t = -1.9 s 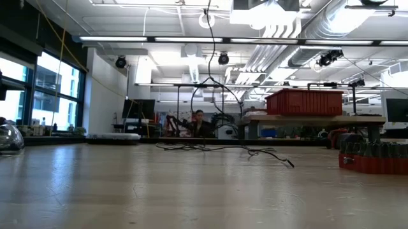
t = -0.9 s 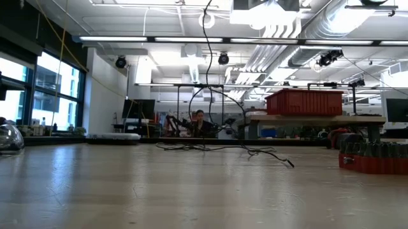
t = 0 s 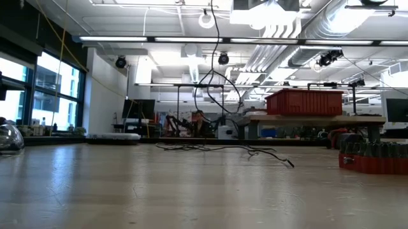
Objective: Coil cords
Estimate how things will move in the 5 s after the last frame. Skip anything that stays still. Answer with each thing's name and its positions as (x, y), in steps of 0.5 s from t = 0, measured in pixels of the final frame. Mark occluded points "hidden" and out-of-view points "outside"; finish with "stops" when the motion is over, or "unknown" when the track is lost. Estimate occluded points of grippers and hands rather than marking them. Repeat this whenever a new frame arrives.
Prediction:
black cord: (219, 101) (222, 103) (214, 106) (210, 112) (206, 117) (206, 117) (205, 118) (197, 110) (192, 105) stops

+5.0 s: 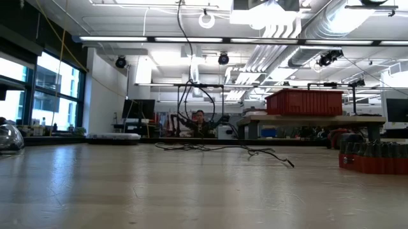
black cord: (195, 104) (203, 98) (218, 93) (214, 93) (212, 91) (210, 86) (208, 84) (205, 85) (202, 85) (194, 83) (190, 80)

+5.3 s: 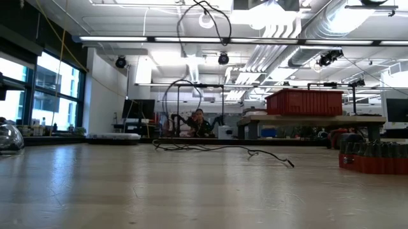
black cord: (192, 78) (197, 79) (200, 81) (198, 93) (205, 119) (213, 125) (216, 114) (219, 105) (219, 105) (216, 105) (219, 105)

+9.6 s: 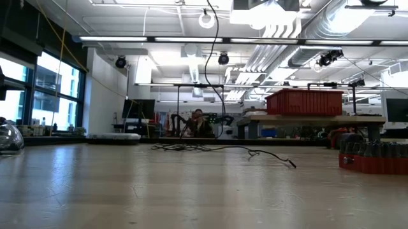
black cord: (213, 102) (213, 102) (215, 102) (216, 103) (217, 103) stops

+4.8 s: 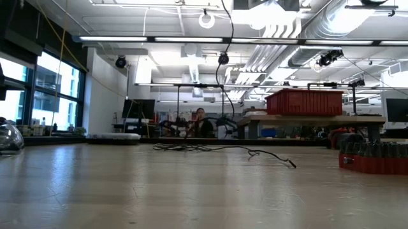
black cord: (221, 104) (218, 104) (215, 104) (214, 104) (214, 104) (213, 104) (213, 104) (216, 104) (218, 105) (201, 115) (176, 126)

